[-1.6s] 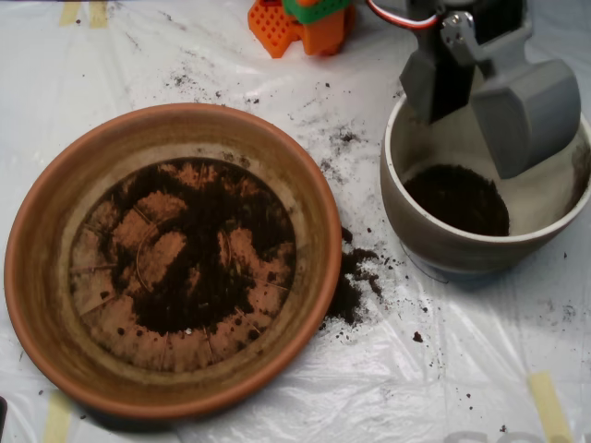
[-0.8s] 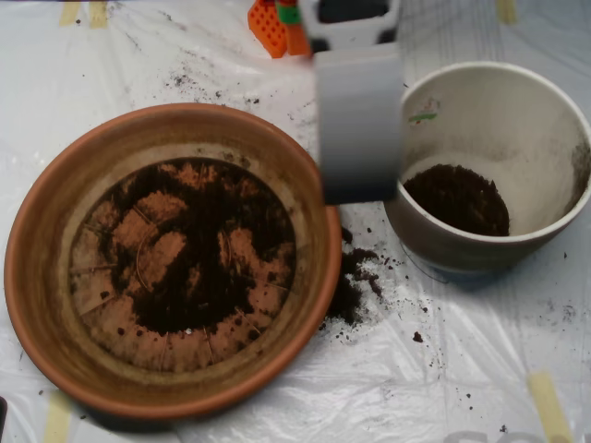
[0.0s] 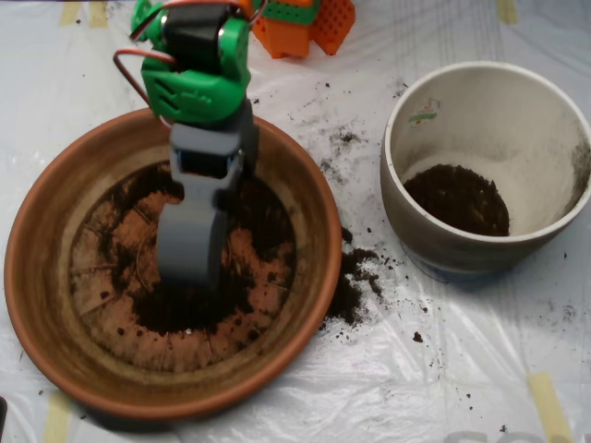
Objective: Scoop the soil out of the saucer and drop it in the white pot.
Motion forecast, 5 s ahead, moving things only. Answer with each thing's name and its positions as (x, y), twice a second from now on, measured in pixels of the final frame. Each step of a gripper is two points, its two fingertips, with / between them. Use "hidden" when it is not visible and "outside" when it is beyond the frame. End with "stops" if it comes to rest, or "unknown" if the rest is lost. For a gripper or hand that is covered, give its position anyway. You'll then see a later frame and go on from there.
dark soil: (199, 247) (199, 247) (199, 247) (199, 247) (200, 242) (202, 236) stops
grey scoop gripper: (231, 181)/(187, 285) (221, 187)/(170, 314) (210, 197)/(156, 334) (199, 217)/(161, 312) (207, 205)/(180, 280) (225, 206)/(216, 227) (257, 184)/(253, 198) (354, 148)/(359, 160) (403, 130)/(416, 156) (383, 132)/(397, 180) (362, 134)/(379, 204)

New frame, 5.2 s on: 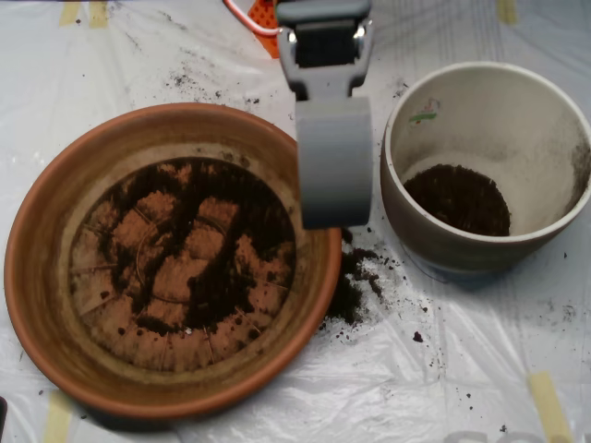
grey scoop gripper: (331, 153)/(336, 226) (266, 172)/(267, 256) (250, 184)/(274, 253) (237, 197)/(280, 259) (235, 202)/(282, 268) (243, 200)/(278, 254) (255, 203)/(270, 233) (296, 186)/(301, 201) (387, 134)/(413, 158) (442, 102)/(512, 152) (381, 129)/(438, 200)

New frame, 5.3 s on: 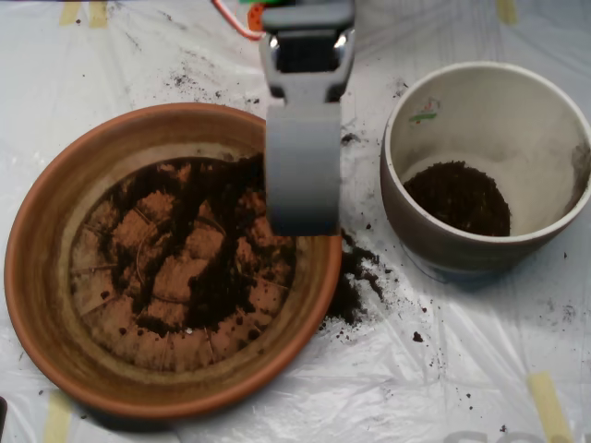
grey scoop gripper: (307, 157)/(305, 234) (246, 187)/(220, 292) (239, 192)/(206, 319) (233, 197)/(192, 346) (228, 212)/(196, 340) (228, 244)/(222, 275) (247, 203)/(245, 214) (294, 167)/(296, 180) (400, 124)/(426, 145) (455, 109)/(521, 153) (382, 126)/(432, 193)

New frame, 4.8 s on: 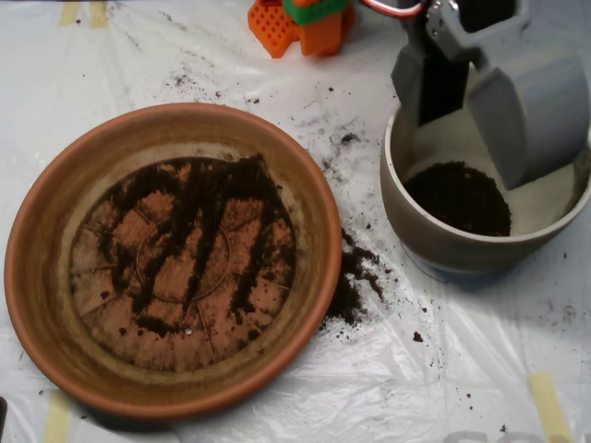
grey scoop gripper: (441, 116)/(535, 178) (292, 139)/(277, 216) (241, 154)/(199, 237) (235, 175)/(175, 283) (223, 189)/(161, 330) (216, 204)/(168, 322) (212, 209)/(185, 283) (242, 192)/(237, 216) (314, 161)/(318, 180) (387, 130)/(399, 145) (451, 91)/(513, 139)

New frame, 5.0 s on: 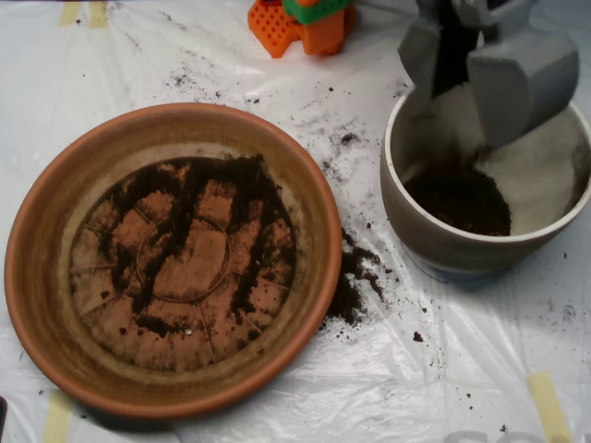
grey scoop gripper: (451, 91)/(513, 139) (407, 102)/(482, 166) (248, 141)/(203, 222) (211, 150)/(132, 245) (197, 180)/(120, 305) (188, 197)/(126, 330) (179, 213)/(133, 317) (187, 193)/(151, 277) (240, 171)/(218, 229) (292, 149)/(285, 181) (357, 120)/(373, 138)

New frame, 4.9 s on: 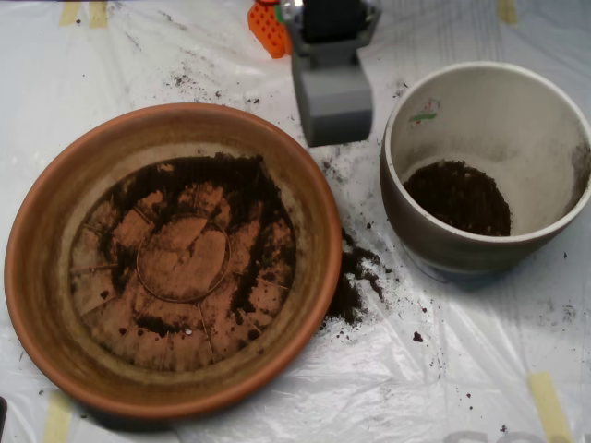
dark soil: (206, 210) (206, 210) (206, 210) (206, 210) (206, 210) (206, 210) (206, 210) (213, 210) (220, 209) (223, 209) (225, 210)
grey scoop gripper: (333, 131)/(339, 143) (451, 78)/(510, 115) (345, 113)/(348, 171) (254, 140)/(203, 203) (198, 150)/(116, 199) (176, 157)/(95, 203) (173, 163)/(99, 220) (190, 173)/(142, 210) (207, 182)/(184, 200) (226, 193)/(210, 210) (267, 196)/(257, 214)

